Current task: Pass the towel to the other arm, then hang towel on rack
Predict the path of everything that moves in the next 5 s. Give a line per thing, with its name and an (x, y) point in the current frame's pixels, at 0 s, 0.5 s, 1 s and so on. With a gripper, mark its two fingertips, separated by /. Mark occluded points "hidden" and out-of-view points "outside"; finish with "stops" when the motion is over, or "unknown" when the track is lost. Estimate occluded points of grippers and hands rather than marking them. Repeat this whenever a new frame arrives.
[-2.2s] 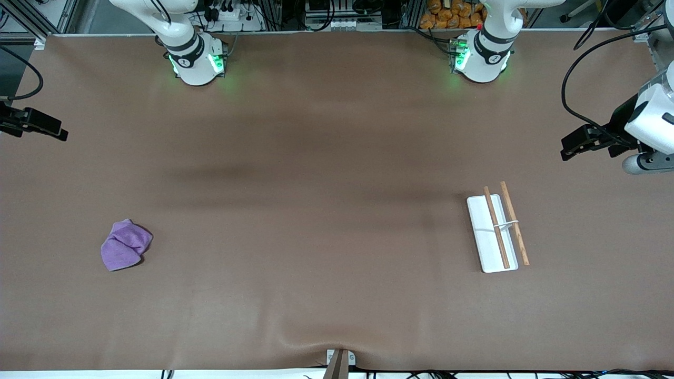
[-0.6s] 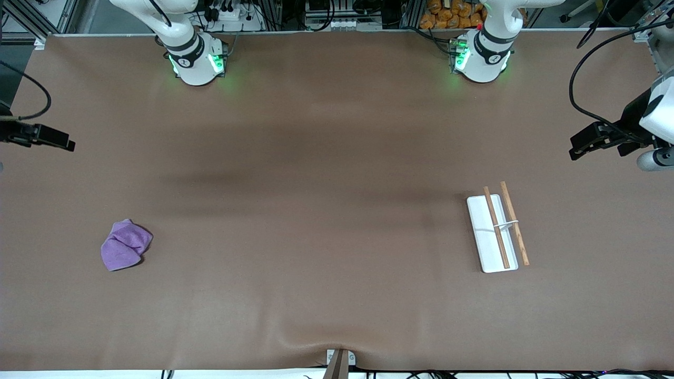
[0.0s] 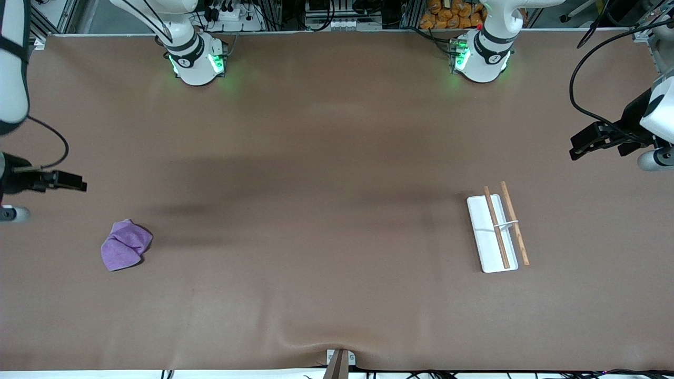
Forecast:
purple towel: (125, 245) (125, 245) (125, 245) (125, 245) (126, 246) (113, 257) (104, 266) (160, 250) (217, 233) (275, 218) (319, 211)
robot's left gripper: (573, 157)/(618, 152) (574, 157)/(619, 152) (577, 155)/(622, 151) (577, 154)/(622, 149) (576, 152)/(621, 147) (573, 149)/(618, 144) (566, 153)/(610, 150) (516, 191)/(550, 189) (430, 214)/(459, 199) (377, 221)/(397, 197) (355, 213)/(368, 184)
robot's right gripper: (45, 190)/(83, 189) (56, 226)/(94, 219) (92, 247)/(124, 240) (101, 247)/(132, 245) (113, 248)/(123, 248) (111, 253)/(111, 253) (84, 264)/(84, 264) (121, 251)/(122, 251) (202, 231)/(203, 231) (264, 209)/(265, 209) (323, 201)/(324, 201)

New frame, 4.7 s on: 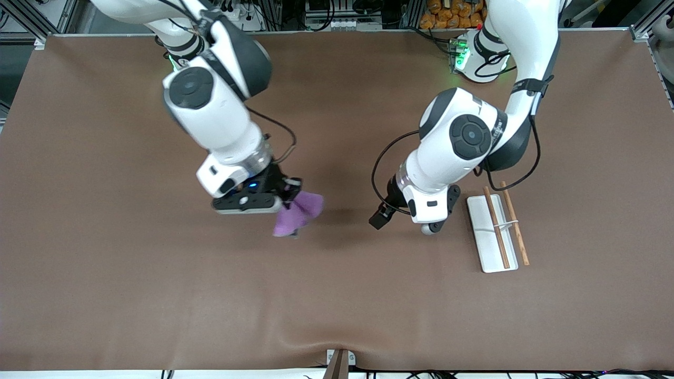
purple towel: (297, 214) (332, 210) (333, 210) (331, 211) (331, 211) (329, 211) (327, 212) (334, 216) (370, 217) (423, 215) (451, 225)
robot's left gripper: (373, 222)/(391, 195) (350, 207)/(361, 182) (357, 206)/(363, 188) (355, 207)/(360, 189) (353, 208)/(358, 188) (352, 209)/(354, 197) (350, 203)/(350, 203) (355, 210)/(355, 209) (409, 215)/(409, 215) (457, 221)/(457, 221) (490, 229)/(491, 228)
robot's right gripper: (287, 206)/(288, 206) (330, 201)/(330, 201) (329, 202)/(330, 202) (329, 202)/(330, 202) (329, 202)/(329, 202) (328, 202)/(329, 202) (328, 203)/(329, 203) (328, 203)/(328, 203) (312, 207)/(331, 208) (269, 217)/(304, 219) (186, 211)/(225, 206)

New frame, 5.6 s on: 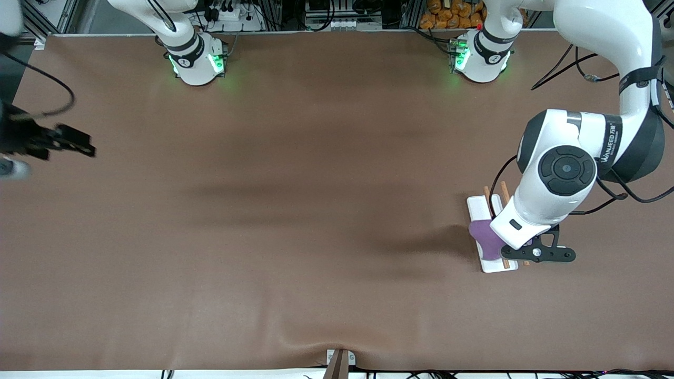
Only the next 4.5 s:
purple towel: (488, 238) (492, 233) (496, 228) stops
robot's left gripper: (516, 234)/(517, 234) (530, 231)/(530, 231) (535, 225)/(536, 225) (547, 219)/(548, 219) (547, 216)/(550, 216) (548, 218)/(568, 217) (577, 223)/(617, 220) (591, 204)/(635, 201) (566, 171)/(611, 166) (567, 157)/(612, 151)
robot's right gripper: (51, 156)/(93, 153) (19, 116)/(66, 114) (19, 115)/(66, 114) (15, 124)/(60, 126) (10, 127)/(55, 130) (10, 135)/(55, 137) stops

